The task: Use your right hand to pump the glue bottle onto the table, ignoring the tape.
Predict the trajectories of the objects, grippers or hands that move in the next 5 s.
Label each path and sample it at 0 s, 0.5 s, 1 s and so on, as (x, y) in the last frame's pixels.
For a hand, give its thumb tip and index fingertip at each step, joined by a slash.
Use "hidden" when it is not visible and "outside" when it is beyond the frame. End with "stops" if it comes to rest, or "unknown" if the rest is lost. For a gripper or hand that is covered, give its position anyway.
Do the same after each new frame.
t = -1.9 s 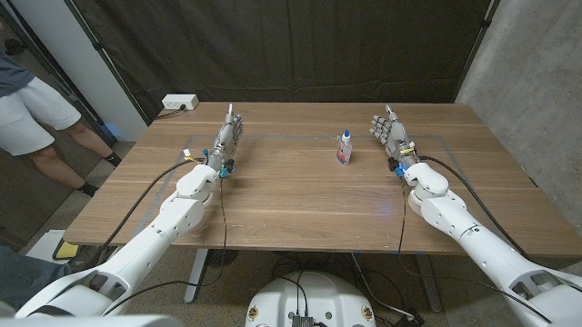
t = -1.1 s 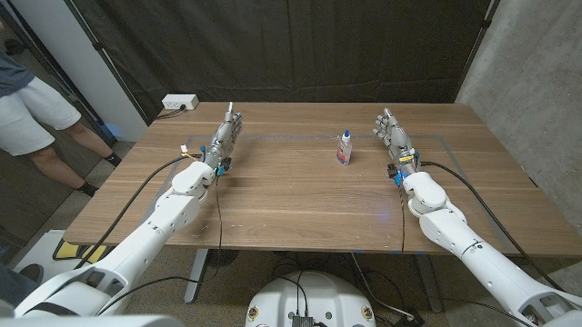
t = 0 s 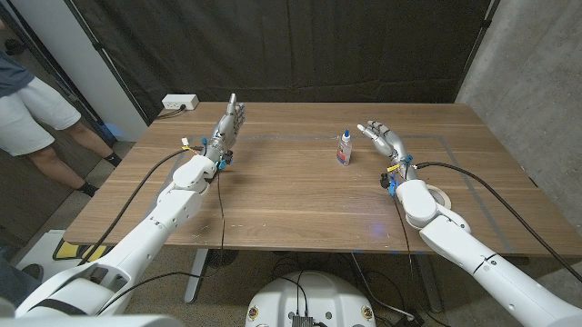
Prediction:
right robot hand: (358, 125)/(368, 123) (349, 134)/(364, 126) (345, 141)/(359, 133) (345, 148)/(357, 137) (346, 152)/(356, 140) (345, 153)/(354, 140) (344, 153)/(352, 141) (344, 153)/(347, 141) (344, 153)/(343, 140) (345, 152)/(340, 138) (348, 149)/(341, 138)

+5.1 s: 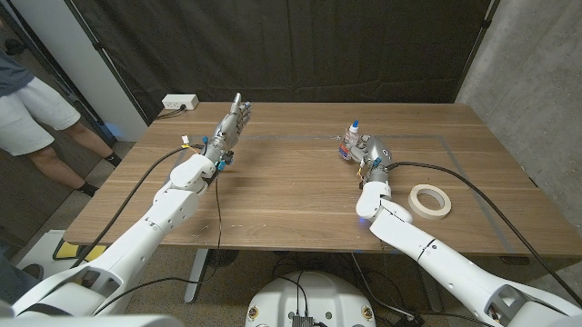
clear glue bottle with blue cap: (349, 142) (350, 139) (351, 133) (351, 127) (352, 122) (350, 120) (349, 118) (349, 120) (347, 124) (348, 129) (351, 131)
right robot hand: (349, 148)/(341, 138) (350, 146)/(340, 137) (350, 141)/(343, 131) (350, 137)/(345, 124) (350, 132)/(348, 118) (349, 129)/(348, 113) (348, 127)/(348, 110) (347, 127)/(347, 111) (347, 130)/(344, 113) (347, 134)/(342, 120) (350, 136)/(343, 124)

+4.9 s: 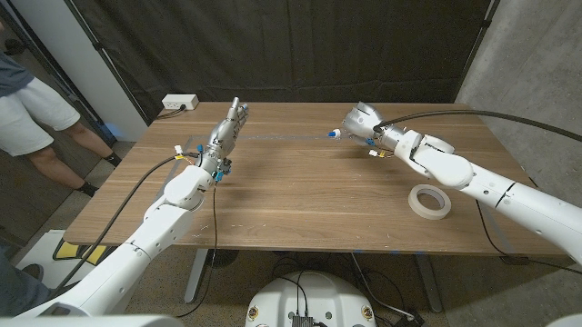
clear glue bottle with blue cap: (350, 132) (352, 130) (355, 128) (356, 128) (356, 129) (357, 130) (357, 128) (357, 124) (356, 119) (356, 114) (364, 111)
right robot hand: (349, 136)/(343, 124) (351, 136)/(345, 124) (353, 134)/(347, 122) (354, 134)/(348, 122) (355, 135)/(348, 123) (355, 135)/(348, 123) (355, 133)/(349, 121) (354, 130)/(350, 116) (353, 124)/(351, 109) (352, 119)/(356, 103) (362, 120)/(364, 103)

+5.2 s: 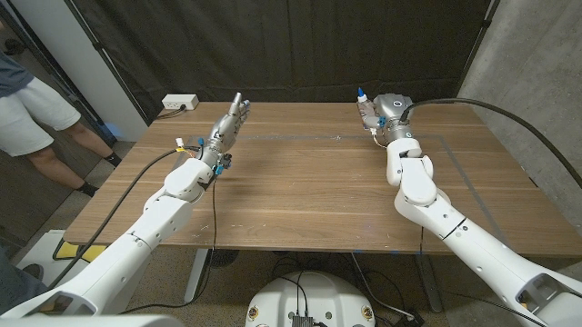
clear glue bottle with blue cap: (367, 110) (365, 119) (364, 128) (361, 136) (363, 143) (358, 143) (350, 143) (343, 144) stops
left robot hand: (239, 94)/(247, 101) (241, 95)/(249, 103) (244, 97)/(251, 105) (246, 99)/(255, 106) (250, 97)/(258, 105) stops
right robot hand: (366, 121)/(367, 104) (364, 129)/(365, 113) (362, 137)/(363, 122) (358, 147)/(360, 132) (358, 151)/(362, 137) (355, 151)/(358, 138) (346, 150)/(350, 138) (340, 153)/(345, 140) (338, 155)/(347, 143) (337, 152)/(355, 138) (344, 136)/(362, 130)

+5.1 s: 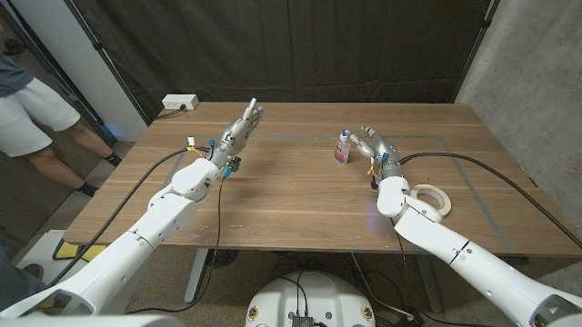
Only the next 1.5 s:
right robot hand: (346, 132)/(363, 128) (359, 112)/(366, 118) (368, 101)/(364, 111) (374, 96)/(362, 105)

